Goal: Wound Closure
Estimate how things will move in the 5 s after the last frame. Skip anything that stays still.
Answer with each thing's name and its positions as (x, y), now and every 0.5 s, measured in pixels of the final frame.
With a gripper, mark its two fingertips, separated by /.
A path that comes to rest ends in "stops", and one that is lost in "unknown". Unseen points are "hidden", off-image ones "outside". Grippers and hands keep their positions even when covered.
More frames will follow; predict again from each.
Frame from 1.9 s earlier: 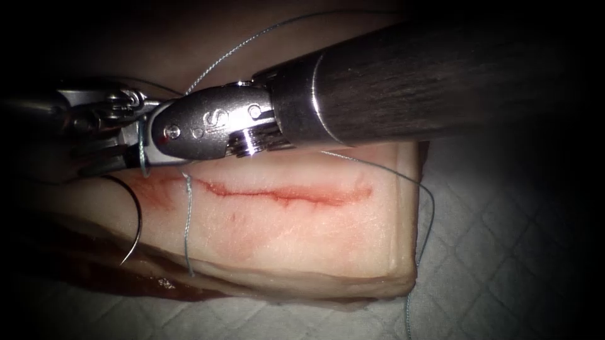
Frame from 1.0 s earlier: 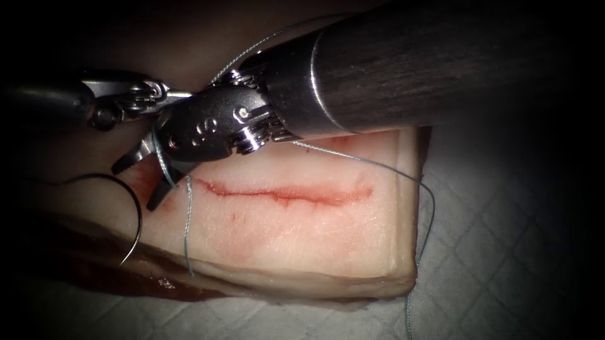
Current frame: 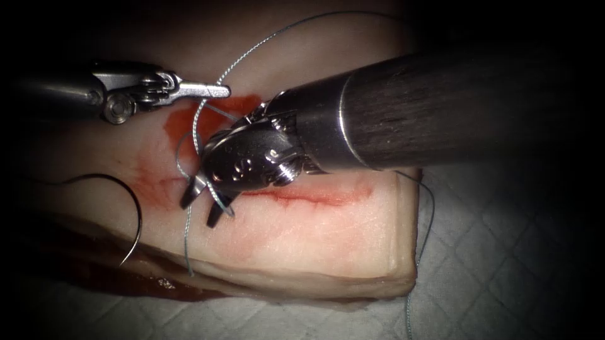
blue-grey suture thread: (265, 134) (265, 135) (265, 136) (262, 135) (253, 131) (251, 133) (251, 137) (251, 146) (262, 164) stops
short suture tail: (187, 231) (189, 234) (186, 238) (175, 220) (174, 193) (187, 170) (203, 147) (178, 136) (167, 140) (178, 133) (188, 126)
left gripper: (230, 90)/(230, 94) (228, 96)/(228, 101) (225, 101)/(225, 106) (212, 109)/(212, 114) (155, 161)/(156, 167) (140, 230)/(141, 235) (138, 299)/(139, 305) outside outside outside outside
right gripper: (183, 206)/(210, 226) (179, 210)/(204, 228) (181, 221)/(195, 231) (182, 206)/(187, 209) (185, 172)/(190, 174) (193, 150)/(196, 153) (200, 131)/(203, 135) (189, 125)/(190, 130) (182, 152)/(185, 147) (191, 146)/(194, 141) (200, 139)/(202, 134)

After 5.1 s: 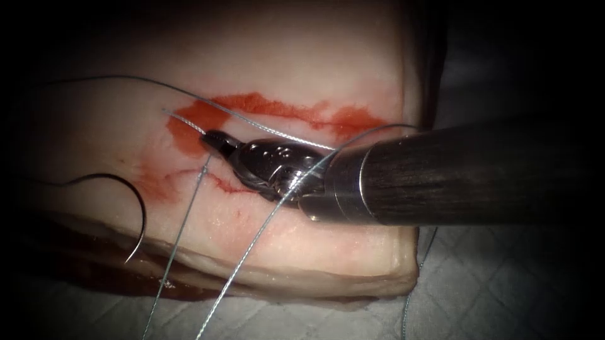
blue-grey suture thread: (267, 165) (261, 159) (246, 132) (248, 132) (250, 131) stops
short suture tail: (190, 125) (194, 125) (215, 130) stops
left gripper: outside outside (106, 228)/(108, 236) (197, 23)/(200, 31) (206, 12)/(209, 19) (208, 5)/(211, 11) (206, 7)/(208, 13) (201, 39)/(204, 46) (185, 101)/(188, 107) (174, 145)/(177, 151) (167, 174)/(169, 181)
right gripper: (201, 138)/(204, 133) (199, 132)/(209, 122) (194, 118)/(234, 83) (168, 144)/(203, 97) (168, 150)/(199, 99) (174, 159)/(203, 107) (170, 177)/(196, 125) (149, 198)/(168, 137) (146, 210)/(160, 147) (147, 200)/(162, 144) (152, 162)/(174, 122)

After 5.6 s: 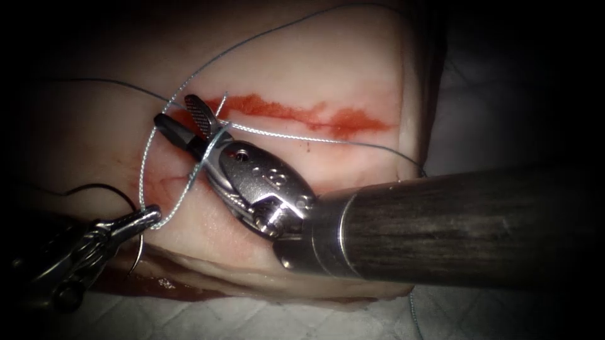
blue-grey suture thread: (251, 128) (251, 128) (251, 127) (251, 127) (251, 127) (247, 126) (250, 107) (254, 94) stops
short suture tail: (212, 127) (212, 127) (212, 127) (211, 127) (209, 126) (203, 134) (203, 148) (200, 173) (180, 197) (170, 208) (164, 213)
left gripper: (158, 210)/(161, 216) (159, 206)/(161, 213) (163, 203)/(166, 210) (166, 197)/(169, 204) (166, 188)/(169, 195) (150, 138)/(154, 145) (147, 43)/(150, 49) outside outside outside outside
right gripper: (157, 117)/(188, 96) (168, 131)/(199, 114) (187, 127)/(220, 118) (198, 120)/(222, 116) (198, 119)/(208, 116) (191, 133)/(196, 130) (192, 150)/(196, 147) (189, 175)/(193, 171) (171, 199)/(174, 193) (161, 210)/(164, 205) (154, 214)/(157, 209)

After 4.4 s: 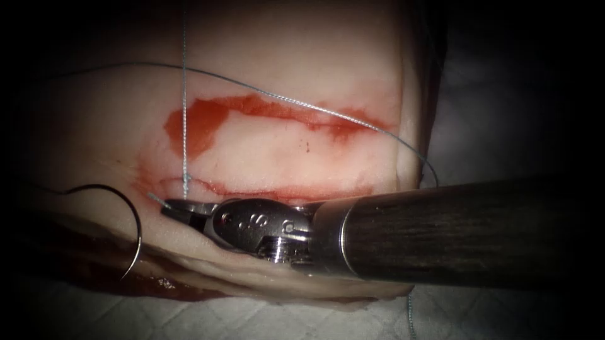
blue-grey suture thread: (255, 90) (255, 92) (255, 97) (255, 99) (255, 104) stops
short suture tail: (171, 207) (165, 213) (161, 218) (199, 216) stops
right gripper: (162, 210)/(164, 204) (155, 214)/(158, 208) (151, 221)/(154, 215) (158, 273)/(164, 225) (217, 232)/(238, 176) (187, 168)/(220, 124) (163, 149)/(200, 111) (155, 152)/(190, 117) (146, 153)/(178, 122) (139, 144)/(159, 125) (152, 133)/(160, 124)

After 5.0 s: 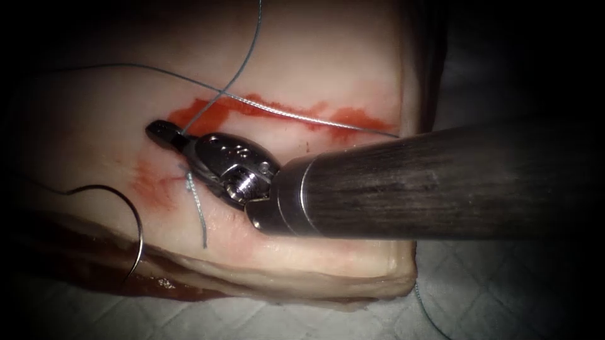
short suture tail: (202, 219) (202, 219) (202, 219) (202, 219) (202, 219) (202, 219) (202, 219) (202, 219) (202, 219) (199, 205) (189, 171)
left gripper: outside outside (145, 8)/(147, 15) outside outside outside (219, 207)/(195, 270) (217, 220)/(200, 262) (215, 233)/(206, 255) (210, 215)/(206, 224) (199, 150)/(199, 160)
right gripper: (147, 130)/(152, 124) (233, 166)/(263, 129) (267, 181)/(296, 142) (272, 186)/(300, 146) (271, 188)/(299, 147) (272, 187)/(300, 146) (274, 186)/(302, 145) (273, 187)/(301, 147) (271, 189)/(300, 148) (268, 189)/(297, 147) (263, 187)/(291, 144)

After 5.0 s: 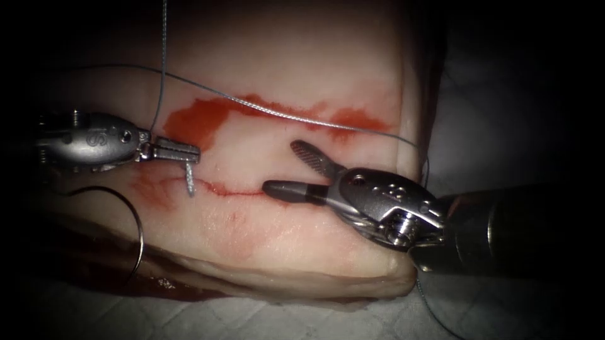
short suture tail: (189, 171) (189, 156) (189, 154) (192, 156) (193, 157) (192, 155) (192, 154) (178, 125) (161, 90) (169, 72) (178, 54)
left gripper: (199, 150)/(199, 160) (197, 130)/(197, 139) (197, 127)/(197, 137) (200, 133)/(200, 143) (202, 134)/(202, 144) (203, 135)/(203, 145) (204, 136)/(204, 146) (188, 104)/(189, 114) (168, 64)/(169, 74) (172, 48)/(164, 46) (175, 32)/(160, 19)
right gripper: (263, 187)/(291, 144) (200, 182)/(232, 140) (168, 187)/(202, 146) (151, 176)/(188, 140) (141, 175)/(184, 141) (146, 167)/(171, 145) (150, 158)/(159, 150) (161, 156)/(180, 134) (174, 155)/(211, 113) (223, 132)/(260, 93) (272, 110)/(310, 72)

